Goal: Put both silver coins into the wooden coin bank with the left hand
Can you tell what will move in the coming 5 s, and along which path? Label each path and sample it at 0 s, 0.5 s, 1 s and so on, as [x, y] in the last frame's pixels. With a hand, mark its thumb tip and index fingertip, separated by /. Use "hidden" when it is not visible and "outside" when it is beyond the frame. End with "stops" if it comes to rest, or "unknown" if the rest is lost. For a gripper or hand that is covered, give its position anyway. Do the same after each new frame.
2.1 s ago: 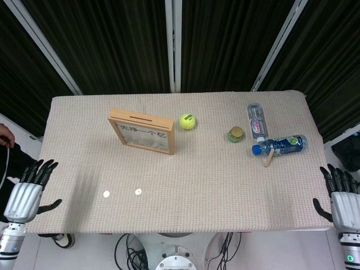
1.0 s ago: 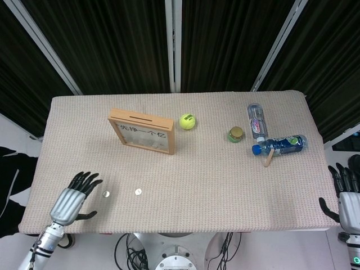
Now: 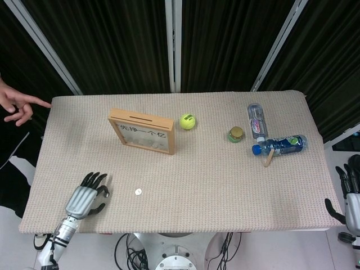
silver coin: [106, 194] [106, 194] [106, 194] [106, 194] [106, 194] [105, 194] [105, 194] [104, 193] [105, 191] [101, 165] [118, 132]
left robot hand: [104, 204]/[107, 195] [104, 202]/[106, 195] [104, 201]/[106, 195] [104, 201]/[106, 195] [105, 200]/[107, 193] [107, 196]/[106, 191] [105, 196]/[105, 191] [105, 195]/[104, 192] [106, 191]/[105, 189] [102, 166]/[100, 164] [118, 133]/[116, 130]
right robot hand: [327, 200]/[337, 167] [326, 200]/[336, 167] [326, 200]/[335, 168] [325, 201]/[335, 168] [326, 201]/[335, 169] [327, 201]/[337, 169] [326, 201]/[336, 169] [326, 201]/[336, 169] [327, 201]/[336, 169] [321, 198]/[329, 166] [319, 197]/[328, 166]

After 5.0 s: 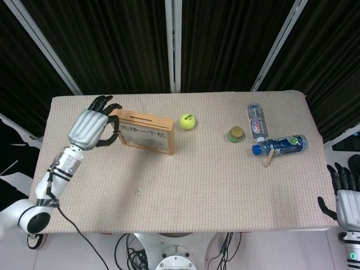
silver coin: [118, 132] [132, 120] [135, 118] [136, 119] [137, 119] hidden hidden hidden hidden hidden hidden
left robot hand: [118, 133]/[116, 130] [132, 121]/[132, 118] [136, 119]/[135, 116] [137, 120]/[136, 117] [137, 119]/[140, 111] [122, 118]/[128, 103] [100, 148]/[104, 129] [87, 196]/[92, 174] [121, 206]/[130, 187] [131, 203]/[137, 192] [134, 200]/[138, 192]
right robot hand: [319, 197]/[328, 166] [323, 197]/[333, 165] [324, 196]/[334, 164] [326, 197]/[336, 165] [326, 197]/[337, 165] [328, 195]/[339, 164] [327, 195]/[337, 164] [323, 197]/[332, 165] [325, 197]/[334, 165] [327, 198]/[337, 166] [328, 199]/[339, 167]

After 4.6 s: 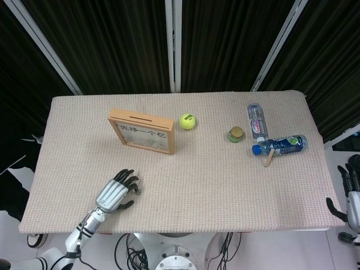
silver coin: [138, 192] [138, 192] [138, 192] [138, 192] [138, 192] [138, 192] [138, 191] [138, 190] [139, 189] [133, 181] [107, 149]
left robot hand: [133, 202]/[137, 192] [135, 200]/[138, 192] [135, 199]/[138, 192] [135, 198]/[139, 192] [136, 196]/[140, 191] [138, 194]/[140, 189] [138, 193]/[140, 188] [139, 192]/[140, 188] [139, 190]/[141, 187] [133, 182]/[134, 180] [107, 150]/[107, 148]

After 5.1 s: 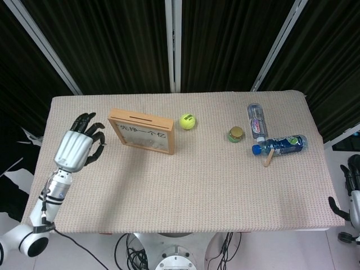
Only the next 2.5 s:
silver coin: [103, 145] [119, 129] [131, 117] [132, 118] [134, 119] hidden
left robot hand: [103, 146]/[102, 143] [119, 130]/[119, 127] [131, 118]/[132, 114] [132, 119]/[132, 116] [134, 120]/[136, 112] [136, 122]/[145, 95]

